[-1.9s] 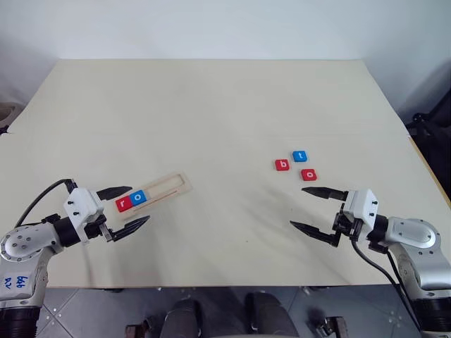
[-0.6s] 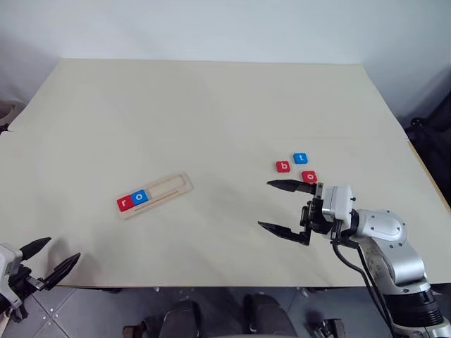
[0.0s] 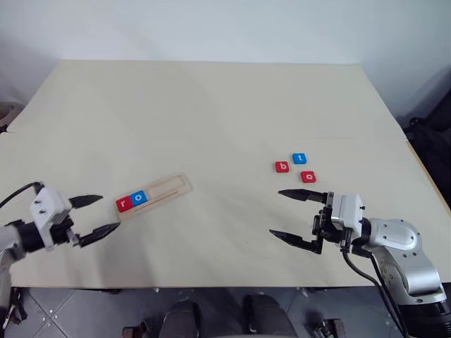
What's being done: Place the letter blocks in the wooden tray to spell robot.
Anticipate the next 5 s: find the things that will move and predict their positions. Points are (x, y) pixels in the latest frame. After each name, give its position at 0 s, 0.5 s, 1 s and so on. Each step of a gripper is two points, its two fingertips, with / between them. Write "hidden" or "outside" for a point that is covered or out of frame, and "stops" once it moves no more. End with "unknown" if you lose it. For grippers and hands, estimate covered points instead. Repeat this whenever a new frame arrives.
wooden tray: (153, 195) (151, 196) (168, 195) (230, 203) (237, 208) (237, 212) (237, 212) (234, 211) stops
red letter r block: (124, 204) (122, 203) (140, 201) (202, 198) (209, 204) (209, 208) (209, 208) (206, 208) stops
blue letter o block: (138, 197) (137, 197) (155, 196) (216, 198) (223, 204) (223, 208) (223, 208) (221, 208) stops
left gripper: (103, 197)/(121, 223) (119, 192)/(132, 217) (140, 192)/(149, 215) (204, 186)/(204, 213) (211, 194)/(211, 220) (187, 178)/(190, 209) (170, 183)/(174, 214) (174, 182)/(180, 214) (178, 179)/(186, 212) stops
right gripper: (278, 192)/(269, 230) (283, 188)/(271, 226) (285, 187)/(272, 225) (317, 215)/(302, 249) (324, 218)/(305, 251) (352, 211)/(326, 239) (368, 210)/(340, 233) (345, 169)/(318, 184) (331, 165)/(305, 177) (308, 159)/(285, 169) (292, 159)/(273, 166)

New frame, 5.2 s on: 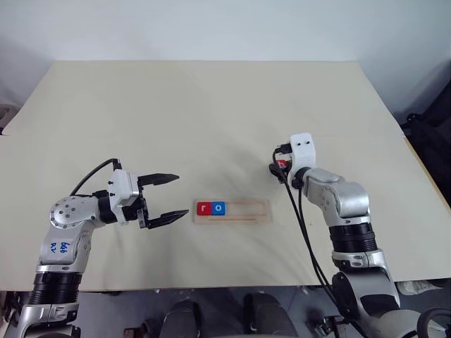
red letter b block: (280, 165) (290, 185) (304, 211) (307, 214) (305, 213) (295, 208) (277, 203) (238, 201) (236, 205) stops
left gripper: (179, 177)/(189, 211) (185, 177)/(193, 211) (193, 178)/(198, 212) (191, 178)/(197, 211) (191, 182)/(196, 217) (192, 186)/(197, 221) (193, 189)/(197, 224) (190, 190)/(195, 224) (189, 191)/(195, 225) (189, 189)/(195, 224) (191, 179)/(198, 211)
right gripper: (290, 161)/(271, 166) (297, 182)/(283, 185) (313, 208)/(297, 213) (322, 204)/(301, 222) (313, 194)/(309, 223) (300, 196)/(298, 217) (280, 196)/(280, 211) (241, 193)/(241, 209) (245, 195)/(244, 213) (273, 187)/(268, 218) (362, 207)/(337, 227)

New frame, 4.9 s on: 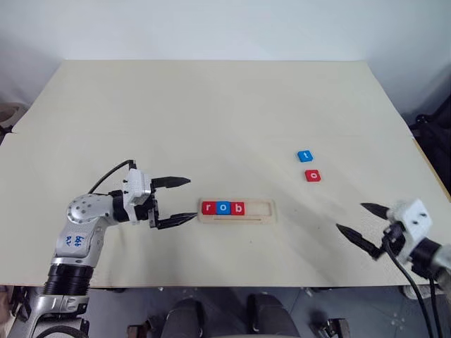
red letter o block: (312, 175) (311, 175) (310, 175) (308, 174) (308, 174) (302, 190) (296, 206) (298, 211) (296, 210) (297, 210) (291, 206)
left gripper: (191, 181)/(198, 213) (191, 178)/(199, 210) (192, 180)/(199, 213) (191, 182)/(199, 215) (192, 180)/(199, 214) (195, 181)/(201, 215) (197, 182)/(203, 216) (196, 182)/(203, 216) (195, 183)/(201, 216) (195, 190)/(201, 224) (192, 191)/(198, 226)
right gripper: (360, 204)/(336, 224) (350, 191)/(323, 206) (326, 159)/(299, 167) (323, 160)/(297, 166) (317, 170)/(292, 175) (312, 187)/(291, 192) (306, 204)/(290, 209) (329, 201)/(307, 215) (335, 204)/(325, 232) (307, 196)/(304, 221) (297, 197)/(297, 214)

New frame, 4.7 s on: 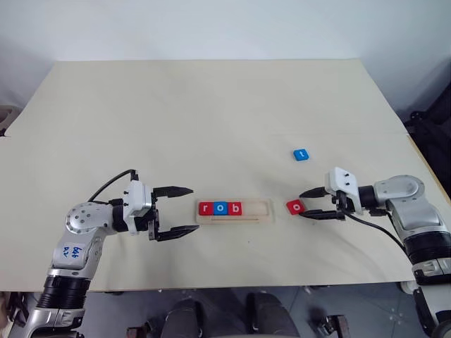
red letter o block: (295, 207) (289, 206) (285, 205) (278, 202) (255, 200) (253, 204) stops
right gripper: (299, 196)/(299, 214) (296, 198)/(296, 215) (289, 195)/(289, 214) (276, 191)/(276, 211) (254, 193)/(254, 208) (254, 191)/(253, 212) (253, 189)/(253, 216) (258, 197)/(257, 217) (256, 216)/(256, 219) (251, 215)/(251, 218) (295, 207)/(288, 217)

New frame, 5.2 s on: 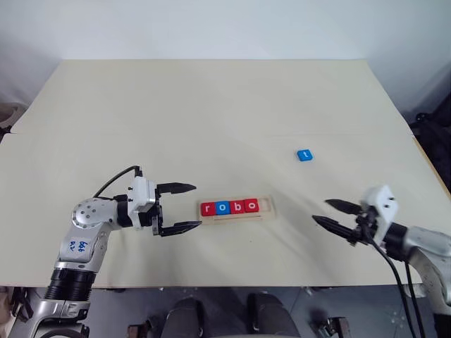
blue letter t block: (304, 155) (302, 154) (302, 154) (302, 159) (309, 175) (307, 192) (309, 196) (307, 196) (307, 196) (306, 192) (288, 186)
right gripper: (325, 201)/(312, 215) (333, 181)/(312, 196) (323, 158)/(301, 167) (311, 154)/(294, 160) (316, 171)/(302, 175) (321, 190)/(304, 197) (342, 196)/(318, 212) (366, 189)/(350, 215) (322, 178)/(315, 203) (309, 183)/(306, 198) (292, 180)/(290, 194)

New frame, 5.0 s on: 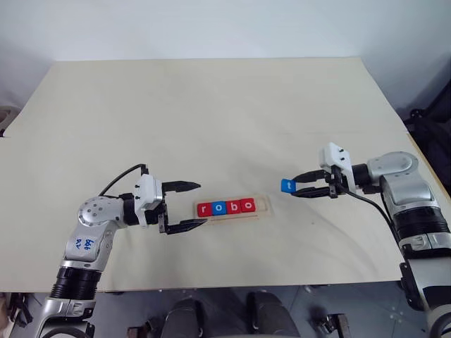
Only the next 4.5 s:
blue letter t block: (288, 186) (267, 199) (258, 203) (257, 204) stops
left gripper: (201, 186)/(207, 220) (198, 189)/(205, 223) (196, 190)/(204, 223) (196, 189)/(205, 222) (197, 187)/(205, 220) (197, 186)/(205, 219) (190, 186)/(200, 219) (167, 188)/(177, 219) (158, 189)/(170, 220) (163, 186)/(174, 218)
right gripper: (292, 180)/(290, 194) (270, 192)/(270, 207) (260, 196)/(261, 210) (268, 192)/(270, 217) (267, 193)/(268, 211) (260, 193)/(260, 202) (270, 198)/(269, 205) (308, 208)/(303, 231) (315, 200)/(305, 233) (309, 194)/(300, 227)

